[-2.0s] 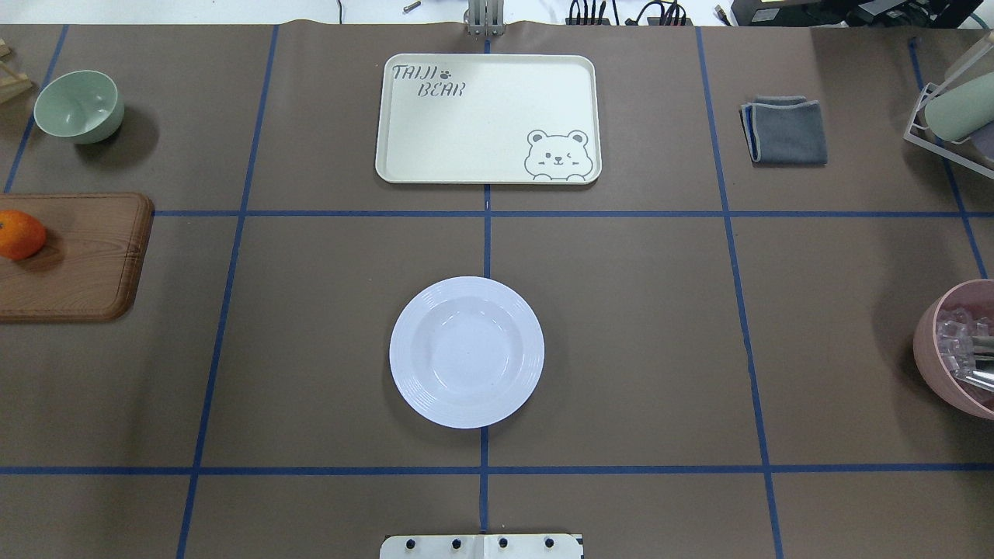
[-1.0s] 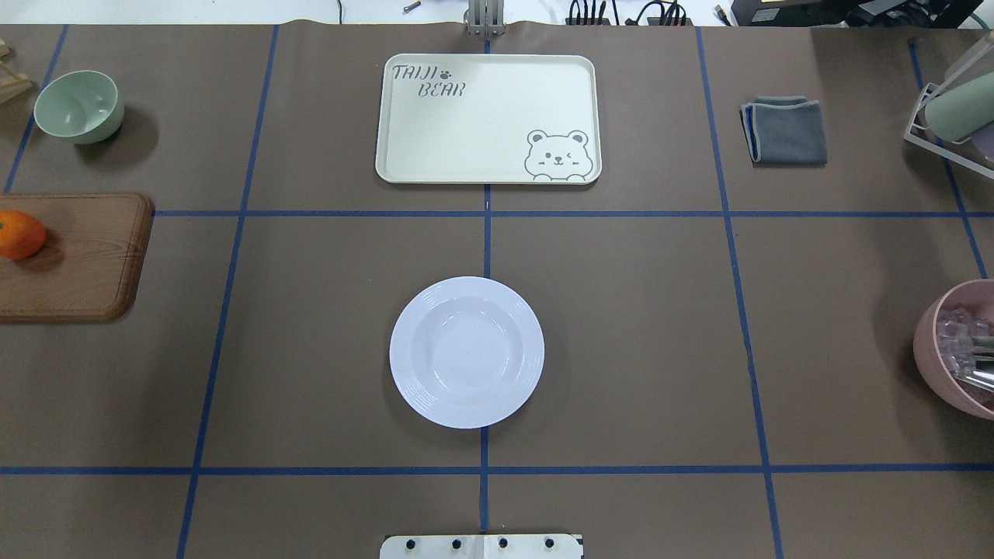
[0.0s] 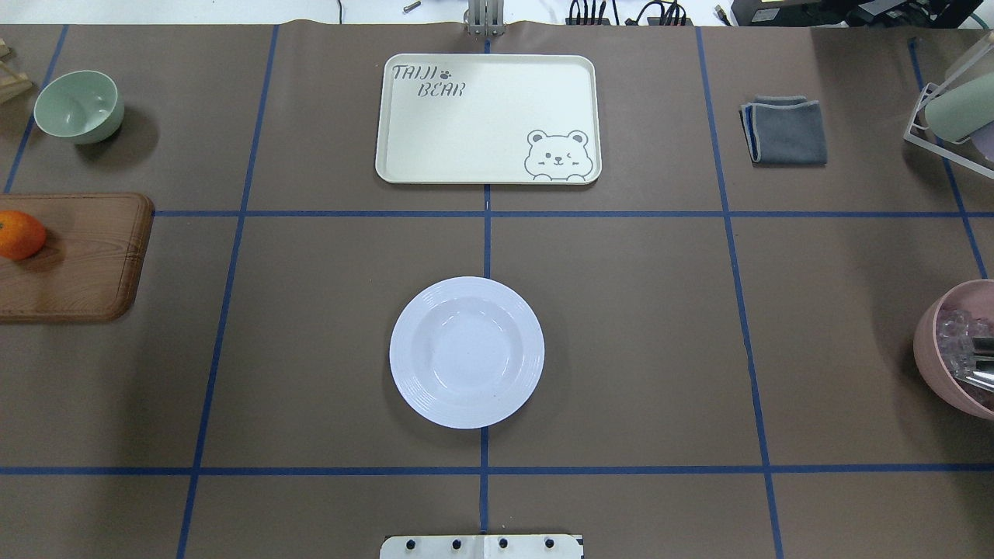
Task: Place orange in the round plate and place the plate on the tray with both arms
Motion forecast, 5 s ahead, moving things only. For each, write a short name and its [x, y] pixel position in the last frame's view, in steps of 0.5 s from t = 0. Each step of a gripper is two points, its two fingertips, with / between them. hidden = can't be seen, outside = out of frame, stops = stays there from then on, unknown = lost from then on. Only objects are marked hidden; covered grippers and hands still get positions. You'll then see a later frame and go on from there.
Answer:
orange: [17, 234] [17, 235] [18, 236] [18, 237] [17, 239] [70, 214] [174, 159] [331, 219] [428, 316] [468, 370] [476, 370]
robot's left gripper: outside outside outside/[33, 226] [4, 221]/[54, 232] [16, 230]/[54, 240] [48, 202]/[85, 211] [163, 151]/[204, 150] [321, 207]/[367, 202] [425, 321]/[471, 317] [452, 367]/[498, 364] [456, 360]/[516, 356]
robot's right gripper: outside outside outside outside outside outside outside outside [989, 182]/outside [988, 183]/outside [977, 181]/outside

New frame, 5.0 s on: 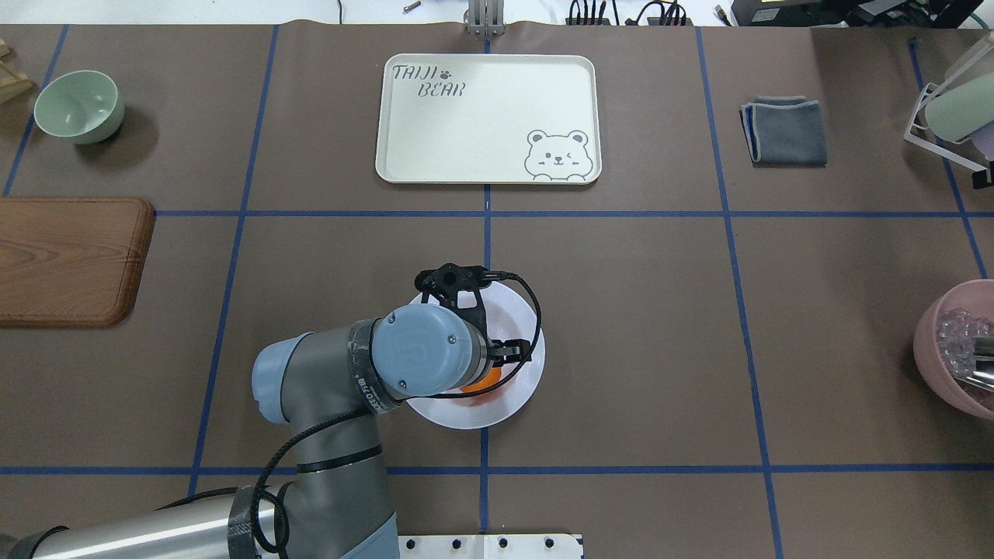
robot's left gripper: [456, 359]/[517, 355] [416, 290]/[477, 287] [219, 161]/[278, 176] outside/[15, 104] outside outside outside outside outside outside outside
robot's right gripper: [976, 181]/outside [941, 173]/outside [867, 170]/[914, 181] [737, 180]/[781, 207] [636, 236]/[677, 271] [557, 332]/[597, 364] [495, 374]/[535, 402] [512, 381]/[540, 400] [518, 375]/[538, 389] [511, 374]/[530, 387] [513, 376]/[526, 385]

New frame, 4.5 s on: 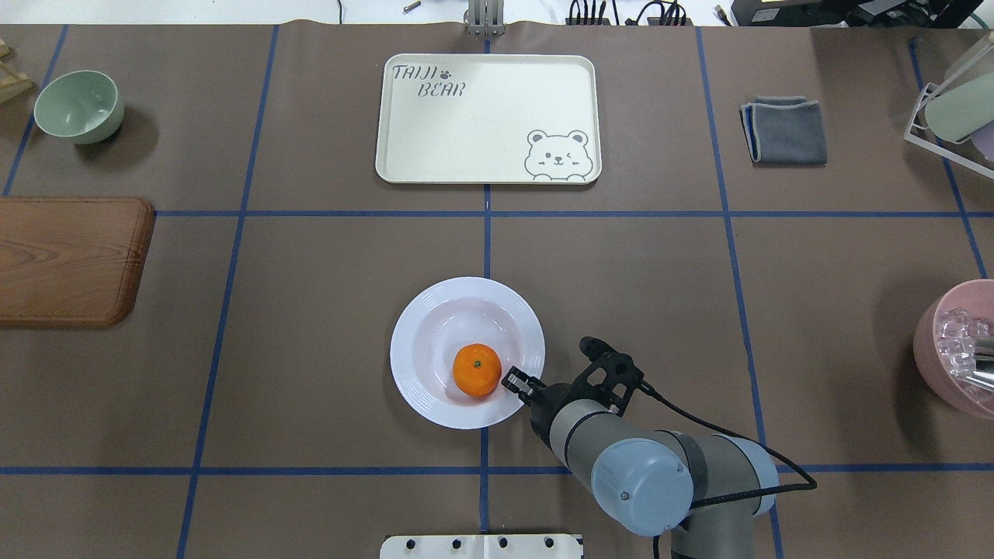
orange: [477, 370] [474, 365] [470, 360] [466, 351] [457, 311] [452, 268] [466, 206] [480, 119] [469, 72] [458, 69] [454, 96]
white round plate: [466, 353] [464, 348] [463, 344] [462, 338] [466, 323] [476, 282] [490, 218] [501, 128] [485, 84] [472, 86] [472, 112]
robot's right gripper: [512, 374]/[530, 387] [513, 376]/[526, 385] [513, 373]/[526, 383] [509, 358]/[517, 365] [506, 339]/[510, 342] [516, 292]/[518, 294] [536, 223]/[538, 225] [537, 125]/[539, 127] [512, 68]/[513, 71] [494, 78]/[495, 81] [503, 95]/[519, 116]

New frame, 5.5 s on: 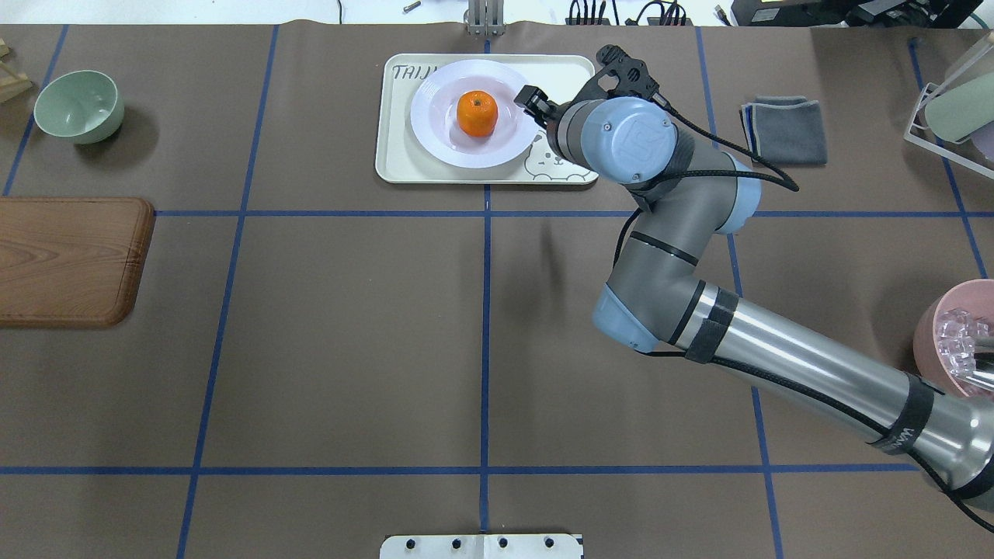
robot's right gripper: [531, 109]/[575, 145] [622, 102]/[677, 117] [834, 105]/[897, 97] outside outside outside outside outside stops

